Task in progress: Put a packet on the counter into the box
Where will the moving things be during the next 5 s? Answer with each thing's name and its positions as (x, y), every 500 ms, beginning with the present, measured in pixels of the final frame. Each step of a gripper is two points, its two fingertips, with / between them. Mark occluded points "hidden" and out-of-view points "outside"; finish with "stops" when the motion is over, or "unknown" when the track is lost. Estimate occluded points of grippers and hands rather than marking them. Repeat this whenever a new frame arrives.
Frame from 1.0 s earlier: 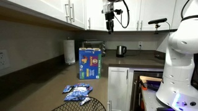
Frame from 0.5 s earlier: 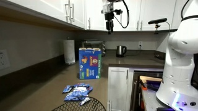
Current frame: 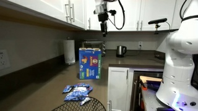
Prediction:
gripper: (106, 34)/(105, 37) (97, 36)/(96, 39) (91, 40)/(91, 42) (91, 41)/(92, 43) (90, 52)/(92, 55) (84, 64)/(86, 69) (80, 75)/(80, 81) (77, 81)/(77, 88) (79, 86)/(78, 93) (80, 88)/(80, 96) (80, 92)/(80, 95)

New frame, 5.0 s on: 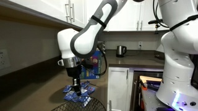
blue snack packet: (80, 93) (81, 92) (79, 88) (81, 76) (89, 62) (93, 47) (94, 39) (94, 39) (92, 42) stops
gripper: (80, 92)/(80, 95) (80, 92)/(80, 94) (78, 87)/(78, 88) (80, 76)/(80, 77) (88, 61)/(88, 62) (93, 45)/(93, 45) (95, 37)/(94, 37) (94, 35)/(94, 36) (92, 43)/(91, 43) stops

